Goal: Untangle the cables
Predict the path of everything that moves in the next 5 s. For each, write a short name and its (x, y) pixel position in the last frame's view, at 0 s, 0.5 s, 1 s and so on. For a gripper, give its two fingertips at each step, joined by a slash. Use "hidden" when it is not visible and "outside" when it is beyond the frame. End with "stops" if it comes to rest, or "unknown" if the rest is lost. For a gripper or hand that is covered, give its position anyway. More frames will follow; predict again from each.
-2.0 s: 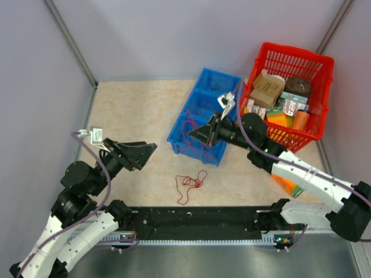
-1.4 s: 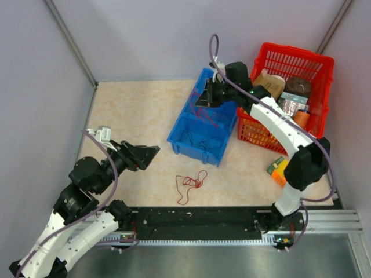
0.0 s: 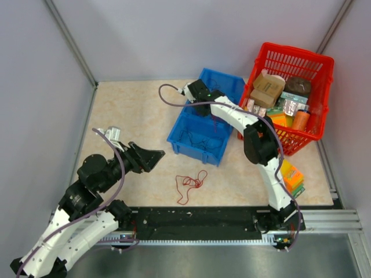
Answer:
thin red cable: (191, 184) (191, 184) (191, 184) (191, 184) (191, 184) (191, 184) (191, 184) (191, 184) (191, 182) (191, 178) (192, 175)
robot's left gripper: (153, 151)/(164, 151) (157, 152)/(168, 152) (159, 153)/(170, 153) (160, 153)/(170, 153) (162, 155)/(173, 154) (172, 174)/(183, 172) (176, 178)/(186, 177) (172, 180)/(184, 180) (184, 180)/(184, 180) (185, 178)/(185, 178) (186, 173)/(186, 173)
robot's right gripper: (205, 112)/(206, 111) (204, 103)/(214, 96) (202, 120)/(208, 116) (202, 123)/(204, 121) (202, 119)/(202, 119) (205, 107)/(205, 107) (203, 118)/(211, 110) (203, 176)/(211, 170) (199, 181)/(206, 180) (192, 181)/(200, 178) (198, 170)/(207, 163)

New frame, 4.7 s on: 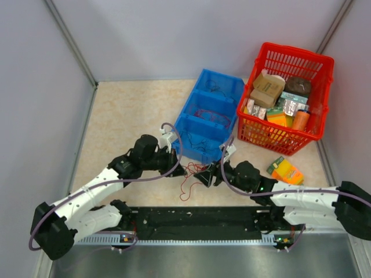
thin red cable: (192, 175) (191, 174) (190, 173) (191, 164) (190, 156) (193, 158) (198, 164) (198, 165) (197, 164) (198, 152) (202, 128)
robot's left gripper: (186, 173)/(186, 173) (186, 175)/(186, 175) (186, 176)/(186, 176) (173, 162)/(173, 162) (153, 154)/(153, 154) (181, 155)/(181, 155) (193, 161)/(193, 161) (194, 162)/(194, 162) (196, 161)/(196, 161) (189, 159)/(192, 160) (153, 150)/(164, 152)
robot's right gripper: (194, 174)/(201, 168) (202, 168)/(211, 162) (204, 172)/(204, 172) (229, 153)/(229, 153) (261, 141)/(261, 141) (202, 160)/(202, 160) (199, 163)/(202, 158) (196, 169)/(201, 159) (190, 166)/(193, 160) (192, 160)/(192, 160) (205, 107)/(205, 107)

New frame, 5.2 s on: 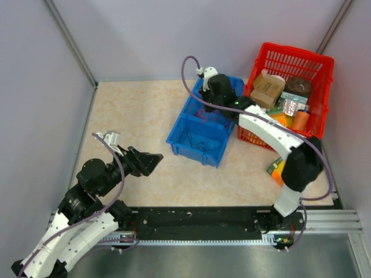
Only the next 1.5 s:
robot's left gripper: (150, 153)/(162, 155) (151, 155)/(163, 157) (157, 154)/(169, 156) (155, 143)/(166, 149)
robot's right gripper: (203, 103)/(203, 103) (207, 117)/(214, 113) (207, 106)/(219, 100) (263, 120)/(288, 111)

